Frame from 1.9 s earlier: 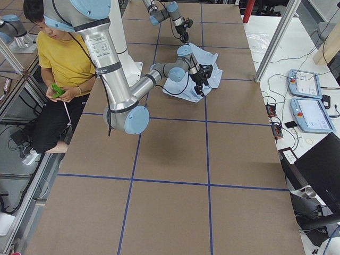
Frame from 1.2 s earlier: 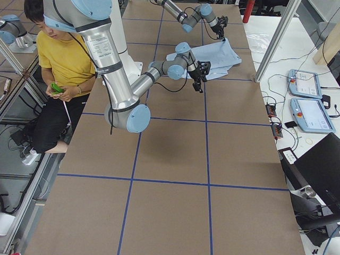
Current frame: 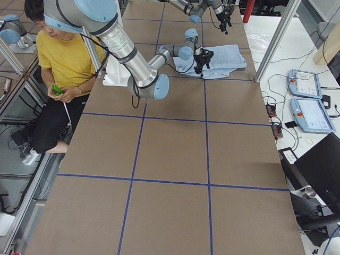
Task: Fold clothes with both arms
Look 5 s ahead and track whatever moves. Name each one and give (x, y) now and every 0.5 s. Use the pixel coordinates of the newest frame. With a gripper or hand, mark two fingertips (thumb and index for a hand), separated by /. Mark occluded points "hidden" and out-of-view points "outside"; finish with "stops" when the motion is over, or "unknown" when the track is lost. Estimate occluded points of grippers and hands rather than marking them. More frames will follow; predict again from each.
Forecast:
light blue shirt: (210, 62) (210, 62) (210, 62) (209, 63) (207, 65) (205, 67) (202, 71) (200, 75) stops
robot's right gripper: (208, 69)/(202, 76) (206, 72)/(201, 78) (206, 74)/(201, 79) (206, 73)/(201, 78) (205, 74)/(203, 76) (200, 75)/(200, 76) (186, 85)/(186, 85) (187, 88)/(187, 88) (191, 83)/(188, 89) (181, 73)/(180, 81) (169, 73)/(171, 79)

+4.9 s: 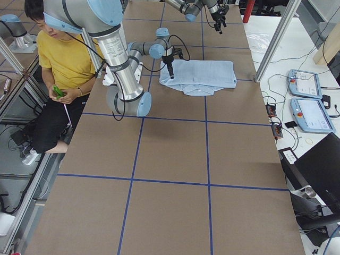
robot's right gripper: (171, 71)/(172, 79) (169, 76)/(171, 79) (170, 77)/(170, 78) (172, 77)/(172, 77) (170, 87)/(170, 87) (169, 91)/(168, 92) (180, 81)/(179, 88) (190, 82)/(190, 89) (190, 87)/(191, 94) (198, 95)/(200, 102) (204, 98)/(206, 105)

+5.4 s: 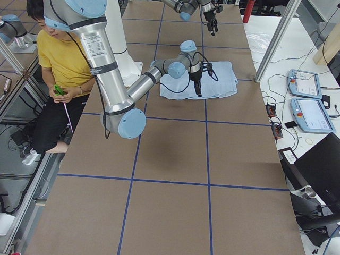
robot's left gripper: (217, 33)/(214, 37) (194, 46)/(192, 48) (176, 56)/(174, 60) (168, 60)/(167, 65) (166, 65)/(165, 68) (166, 66)/(165, 68) (167, 65)/(167, 65) stops
robot's right gripper: (200, 88)/(200, 97) (195, 82)/(193, 94) (194, 83)/(192, 95) (194, 84)/(191, 96) (193, 82)/(191, 95) (193, 83)/(191, 96) (190, 84)/(187, 95) (178, 80)/(172, 87) (166, 79)/(160, 84) (165, 82)/(159, 86) (166, 82)/(159, 86)

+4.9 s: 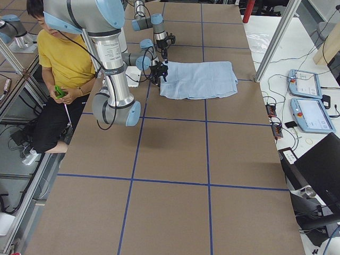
light blue shirt: (198, 80) (198, 80) (199, 80) (199, 80) (194, 78) (186, 76) (180, 73) (186, 74) (190, 76) stops
robot's left gripper: (167, 64)/(167, 64) (167, 64)/(167, 64) (167, 64)/(167, 64) (167, 64)/(167, 64) (165, 59)/(165, 59) (157, 43)/(157, 43) (165, 46)/(165, 46) (186, 47)/(186, 47) (199, 57)/(199, 57) (203, 59)/(203, 60) (201, 51)/(199, 57)
robot's right gripper: (165, 82)/(159, 87) (166, 82)/(161, 86) (165, 84)/(165, 85) (166, 83)/(166, 83) (163, 74)/(163, 74) (155, 61)/(154, 61) (165, 59)/(165, 59) (180, 62)/(180, 62) (193, 68)/(193, 68) (201, 70)/(200, 72) (205, 63)/(199, 72)

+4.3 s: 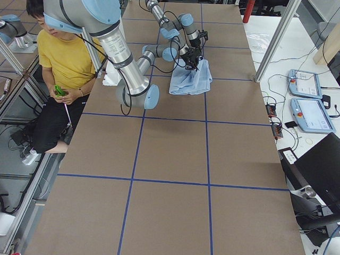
robot's left gripper: (202, 60)/(202, 60) (203, 54)/(202, 58) (197, 55)/(195, 61) (199, 58)/(196, 64) (204, 49)/(200, 55) (205, 46)/(200, 51) stops
robot's right gripper: (198, 72)/(198, 72) (205, 65)/(200, 72) (203, 65)/(198, 75) (204, 65)/(199, 75) (208, 68)/(205, 79) (208, 74)/(206, 84) (206, 77)/(204, 85) (204, 78)/(202, 86) (203, 79)/(202, 84) (203, 79)/(202, 81) (205, 80)/(205, 81)

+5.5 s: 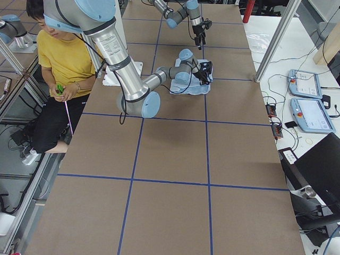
human hand on the left: (58, 94)/(61, 100) (58, 94)/(61, 100) (58, 94)/(61, 100) outside outside outside (58, 94)/(60, 99) (57, 94)/(60, 100) (56, 95)/(60, 100) (55, 95)/(56, 100) (55, 95)/(54, 100)
robot's left gripper: (204, 46)/(200, 51) (204, 46)/(200, 51) (204, 45)/(200, 49) (204, 30)/(199, 36) (209, 4)/(203, 10) outside outside/(191, 2) outside/(187, 3) outside/(187, 1) stops
robot's right gripper: (208, 84)/(208, 84) (209, 83)/(209, 87) (216, 80)/(215, 90) (223, 89)/(224, 99) (219, 123)/(224, 137) (193, 161)/(194, 178) (178, 169)/(177, 188) (175, 171)/(173, 189) stops

